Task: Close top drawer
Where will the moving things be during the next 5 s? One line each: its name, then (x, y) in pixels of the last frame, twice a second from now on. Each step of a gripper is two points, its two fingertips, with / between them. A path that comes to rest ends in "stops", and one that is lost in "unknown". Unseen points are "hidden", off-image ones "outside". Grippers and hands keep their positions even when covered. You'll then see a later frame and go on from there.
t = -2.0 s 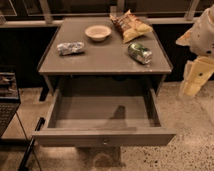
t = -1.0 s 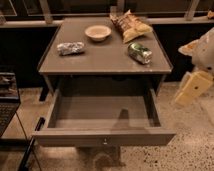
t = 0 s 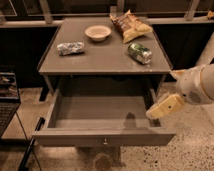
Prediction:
robot gripper with yellow fingers: (148, 115)/(171, 72) (148, 106)/(163, 79) (153, 95)/(155, 90) (153, 100)/(155, 96) (152, 105)/(154, 102) (154, 115)/(156, 112) (153, 119)/(156, 117) (154, 122)/(157, 120) (156, 130)/(160, 129) (157, 142)/(161, 141) (154, 148)/(158, 147)

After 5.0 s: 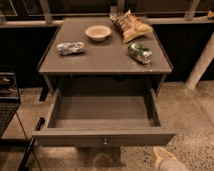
gray wooden drawer: (105, 111) (105, 110) (105, 107) (105, 105) (105, 103) (105, 99) (105, 96) (105, 95) (104, 92) (105, 89) (104, 85)
robot gripper with yellow fingers: (154, 148)/(158, 147) (149, 143)/(153, 142) (147, 139)/(151, 137) (146, 134)/(149, 132) (144, 129)/(148, 127) (144, 125)/(147, 124) (144, 123)/(147, 121) (142, 117)/(145, 115) (140, 111)/(143, 109) (140, 108)/(143, 106) (137, 102)/(141, 101)

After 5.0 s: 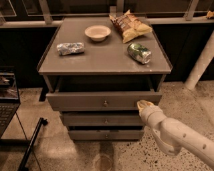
robot gripper with yellow fingers: (137, 102)/(141, 101) (137, 100)/(140, 98) (136, 98)/(140, 96) (139, 102)/(142, 100) (142, 107)/(145, 105) (144, 110)/(147, 108) (143, 110)/(146, 108) (140, 112)/(148, 106) (133, 119)/(158, 102) (133, 123)/(165, 101) (137, 126)/(169, 102)

